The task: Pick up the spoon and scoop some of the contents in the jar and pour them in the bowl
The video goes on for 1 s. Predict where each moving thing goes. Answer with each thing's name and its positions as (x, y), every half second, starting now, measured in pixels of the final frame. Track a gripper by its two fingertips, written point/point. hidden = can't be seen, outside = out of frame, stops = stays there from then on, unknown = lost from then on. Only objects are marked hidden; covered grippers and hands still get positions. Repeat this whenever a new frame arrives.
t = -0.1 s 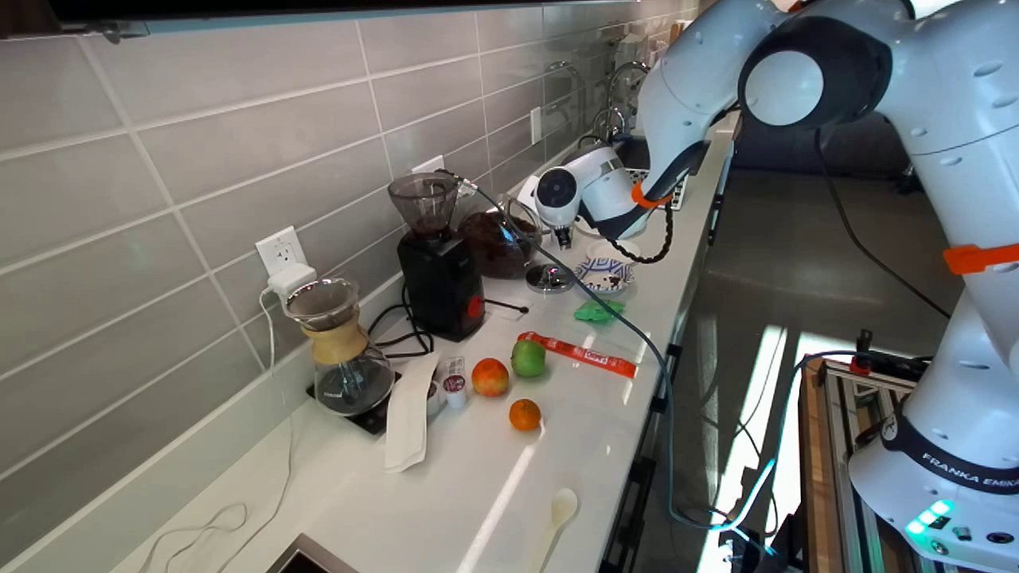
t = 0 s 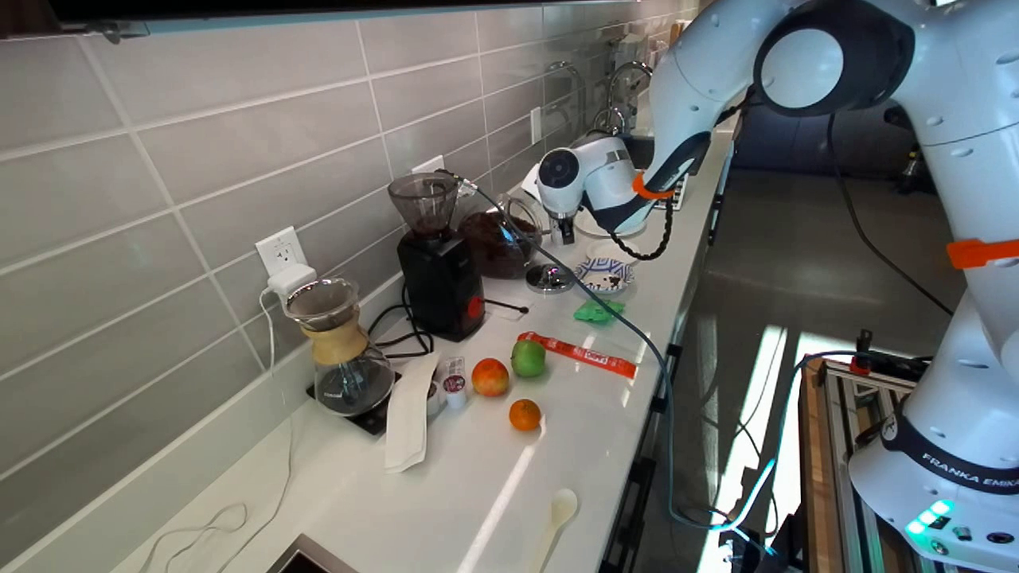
gripper: (560, 202)/(567, 234) (578, 191)/(577, 221) (585, 183)/(580, 209)

